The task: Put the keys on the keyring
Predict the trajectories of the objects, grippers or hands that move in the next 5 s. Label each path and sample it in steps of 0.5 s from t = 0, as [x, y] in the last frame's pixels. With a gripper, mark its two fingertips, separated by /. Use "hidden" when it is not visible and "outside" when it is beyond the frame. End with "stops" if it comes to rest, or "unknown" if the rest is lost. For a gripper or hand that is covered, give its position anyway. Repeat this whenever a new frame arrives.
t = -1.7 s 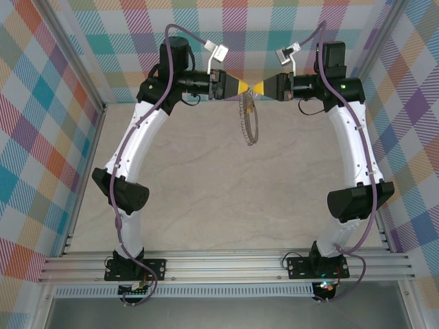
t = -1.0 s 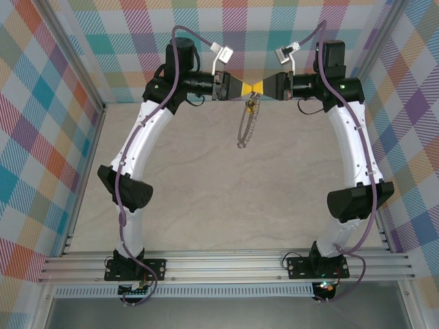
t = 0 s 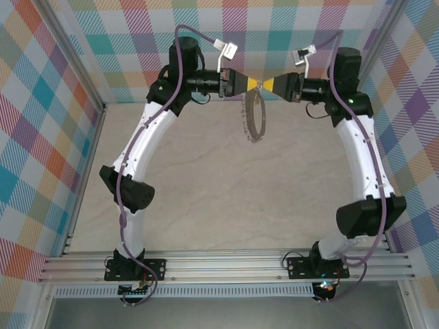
metal keyring plate with small rings: [254, 115] [258, 103] [259, 92] [251, 88] [253, 87] [257, 86] [257, 85] [256, 85] [256, 86] [259, 89] [258, 93]
key with yellow tag: [257, 101] [259, 87] [260, 76] [257, 75] [257, 74] [262, 74] [263, 74] [260, 74] [259, 73] [261, 73] [261, 77]
robot's left gripper: [256, 84]/[256, 84] [258, 62]/[258, 62] [260, 59]/[260, 59] [260, 58]/[260, 58] [261, 58]/[261, 58] [261, 58]/[261, 58] [261, 55]/[261, 55] [261, 53]/[261, 53] [261, 55]/[261, 55] [261, 54]/[261, 54] [257, 55]/[259, 54]
robot's right gripper: [264, 86]/[265, 87] [266, 93]/[270, 94] [258, 81]/[263, 81] [252, 83]/[252, 83] [247, 81]/[247, 81] [249, 87]/[254, 87] [270, 67]/[274, 68] [270, 54]/[272, 57] [268, 51]/[270, 54] [264, 54]/[265, 55] [264, 55]/[264, 55]

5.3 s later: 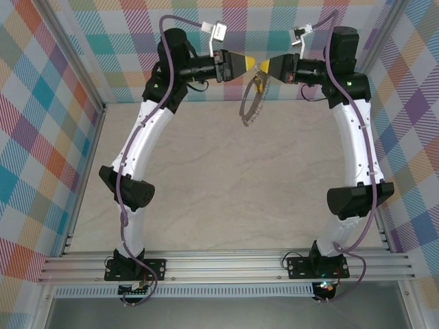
metal keyring plate with small rings: [254, 98] [253, 106] [251, 114] [254, 117] [253, 116] [253, 115] [259, 105] [265, 95] [261, 93] stops
key with yellow tag: [259, 84] [257, 92] [254, 99] [255, 101] [256, 100] [256, 99] [262, 89] [268, 80] [265, 78] stops
robot's left gripper: [250, 59]/[253, 61] [245, 75]/[247, 76] [249, 79]/[250, 81] [255, 84]/[256, 86] [255, 84]/[256, 85] [258, 83]/[258, 83] [262, 75]/[262, 75] [264, 62]/[264, 62] [264, 60]/[264, 60] [264, 59]/[264, 59] [265, 63]/[265, 63]
robot's right gripper: [261, 67]/[261, 67] [259, 82]/[259, 82] [258, 83]/[258, 83] [257, 83]/[257, 83] [256, 84]/[256, 84] [257, 81]/[258, 82] [279, 82]/[284, 84] [265, 88]/[271, 90] [262, 82]/[269, 81] [260, 80]/[260, 80] [257, 85]/[258, 85]

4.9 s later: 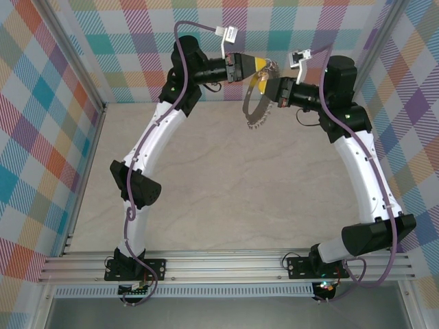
metal keyring plate with small rings: [260, 95] [256, 92] [252, 89] [251, 91] [257, 94] [261, 98] [261, 100] [260, 100] [260, 101] [258, 99] [257, 99]
robot's left gripper: [265, 62]/[265, 62] [263, 63]/[263, 63] [260, 62]/[260, 62] [259, 61]/[259, 61] [259, 68]/[259, 68] stops
robot's right gripper: [259, 85]/[259, 85] [255, 84]/[255, 84] [257, 82]/[257, 82] [253, 83]/[253, 83] [263, 80]/[263, 80] [266, 88]/[266, 88] [269, 82]/[269, 82] [267, 76]/[267, 76] [265, 83]/[265, 83] stops

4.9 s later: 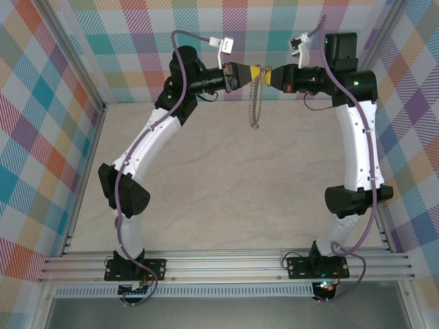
metal keyring plate with small rings: [257, 98] [258, 107] [260, 109] [258, 109] [262, 107] [266, 117] [265, 127] [258, 138] [249, 150] [247, 157] [246, 158]
key with yellow tag: [268, 71] [267, 76] [266, 78] [267, 81] [270, 89] [268, 102] [267, 116] [259, 139] [247, 166] [238, 176] [234, 178]
robot's left gripper: [259, 70]/[259, 70] [259, 78]/[259, 78] [260, 82]/[260, 82] [259, 82]/[259, 83] [258, 83]/[260, 84] [240, 87]/[244, 86] [229, 85]/[234, 84] [226, 90]/[231, 89] [224, 94]/[230, 92] [220, 100]/[229, 98] [185, 101]/[205, 100]
robot's right gripper: [267, 79]/[267, 79] [267, 83]/[267, 83] [266, 86]/[266, 86] [267, 88]/[267, 88] [270, 94]/[270, 94] [269, 105]/[269, 105] [267, 114]/[267, 114] [256, 134]/[256, 134] [246, 166]/[246, 166] [228, 170]/[247, 175] [268, 139]/[290, 145]

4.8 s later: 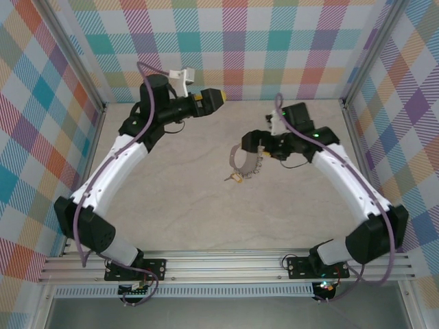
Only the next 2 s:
robot's left gripper: [208, 98]/[224, 95] [159, 129]/[184, 129] [138, 166]/[163, 164] [140, 171]/[162, 169] [142, 161]/[164, 160]
robot's right gripper: [243, 146]/[262, 152] [293, 150]/[319, 156] [296, 167]/[320, 171] [291, 160]/[313, 160] [289, 159]/[311, 158]

